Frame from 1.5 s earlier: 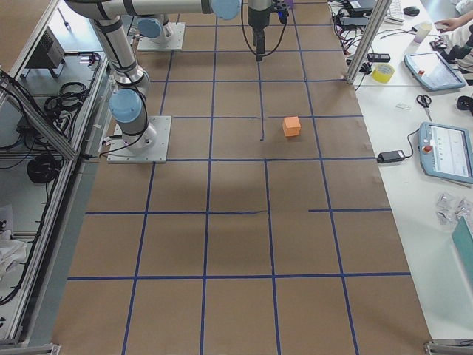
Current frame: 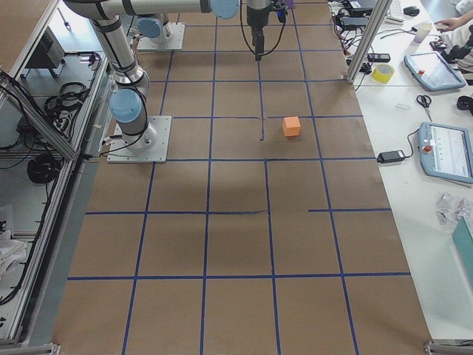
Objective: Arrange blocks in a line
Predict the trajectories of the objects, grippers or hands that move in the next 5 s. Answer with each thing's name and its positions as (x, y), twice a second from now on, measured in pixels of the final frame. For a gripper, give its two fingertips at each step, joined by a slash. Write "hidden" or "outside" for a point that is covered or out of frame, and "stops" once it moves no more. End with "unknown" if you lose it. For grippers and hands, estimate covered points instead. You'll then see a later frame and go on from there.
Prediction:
orange block: (291, 126) (291, 126) (291, 126) (291, 126) (291, 126) (291, 126) (292, 117) (293, 108) (291, 96) (284, 81) (279, 71)
robot's right gripper: (256, 46)/(258, 60) (256, 47)/(258, 61) (260, 53)/(263, 67) (276, 75)/(283, 89) (290, 102)/(297, 116) (292, 114)/(298, 128) (290, 119)/(296, 132) (293, 117)/(297, 126) (292, 86)/(295, 94) (284, 70)/(284, 77) (280, 67)/(280, 75)

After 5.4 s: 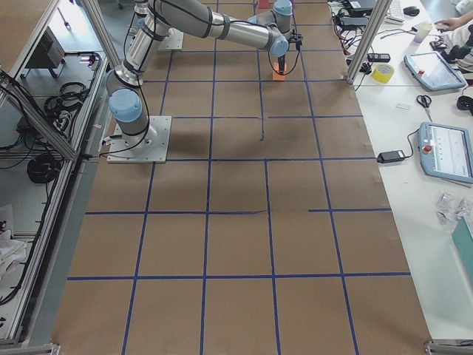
robot's left gripper: outside outside outside outside outside outside/(255, 0) (270, 18)/(271, 28) (279, 44)/(280, 55) (278, 59)/(280, 71) (277, 64)/(278, 75) (278, 65)/(279, 76)
robot's right gripper: (280, 62)/(281, 74) (278, 50)/(278, 62) (272, 50)/(272, 63) (269, 57)/(270, 70) (270, 54)/(271, 68) (269, 55)/(271, 68) (270, 59)/(273, 73) (271, 62)/(274, 74) (272, 62)/(275, 74) (268, 47)/(270, 61) (261, 46)/(263, 61)

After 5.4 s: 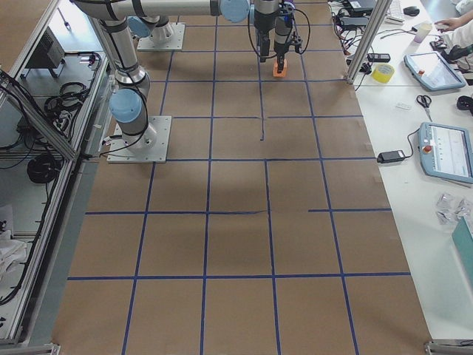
robot's left gripper: (279, 64)/(279, 71) (279, 40)/(280, 47) (273, 10)/(274, 17) outside/(270, 1) outside outside outside outside outside/(273, 2) stops

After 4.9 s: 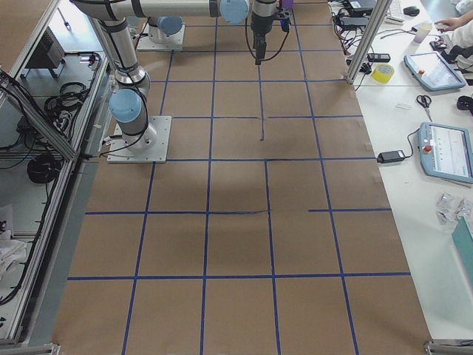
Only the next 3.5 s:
robot's left gripper: (273, 1)/(273, 6) (272, 2)/(272, 6) outside/(272, 5) outside outside outside outside outside

